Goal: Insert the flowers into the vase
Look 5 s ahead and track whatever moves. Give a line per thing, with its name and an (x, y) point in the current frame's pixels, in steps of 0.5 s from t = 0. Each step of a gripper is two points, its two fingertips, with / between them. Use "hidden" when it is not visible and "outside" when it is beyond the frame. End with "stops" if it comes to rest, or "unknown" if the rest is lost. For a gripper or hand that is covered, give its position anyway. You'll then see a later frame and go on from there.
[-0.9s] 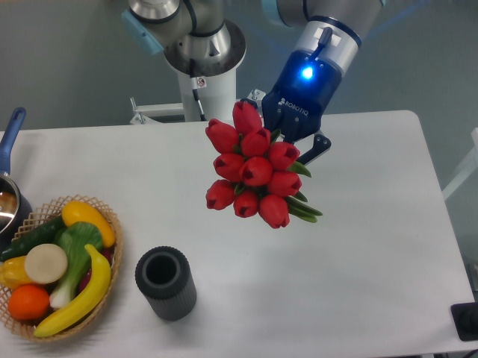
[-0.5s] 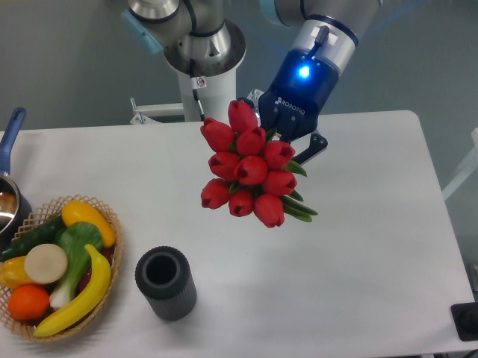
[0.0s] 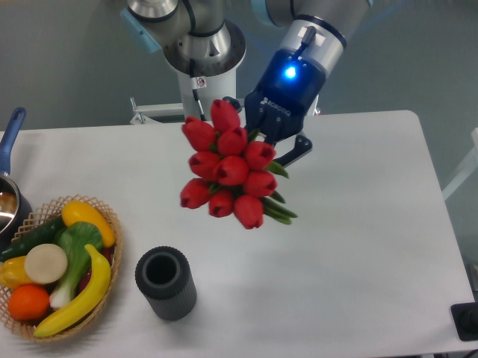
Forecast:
red tulip bouquet: (232, 169) (177, 188) (143, 192) (116, 193) (129, 201) (139, 210) (145, 224) (150, 238) (157, 251) (163, 257) (165, 261)
gripper: (244, 190)/(225, 180) (195, 217)/(178, 204) (139, 225)/(127, 209) (126, 230)/(117, 213) (130, 239)/(122, 222) (136, 243)/(128, 225) (140, 253)/(132, 235) (140, 260)/(132, 242) (147, 270)/(139, 253) (152, 276)/(144, 259) (157, 276)/(150, 260)

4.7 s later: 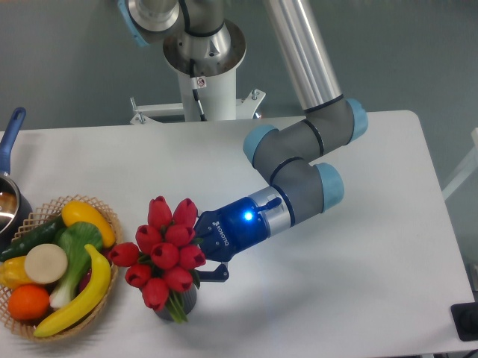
red tulip bouquet: (165, 259) (166, 262) (166, 265) (166, 266) (164, 266) (163, 266) (162, 266) (154, 264) (143, 267) stops
gripper: (157, 276)/(149, 259) (157, 277)/(149, 260) (159, 282)/(151, 266) (158, 281)/(151, 266) (158, 280)/(150, 264) (158, 282)/(150, 265) (163, 286)/(150, 260) (171, 291)/(150, 249) (185, 289)/(161, 246) (217, 274)/(188, 236) (273, 254)/(236, 225)

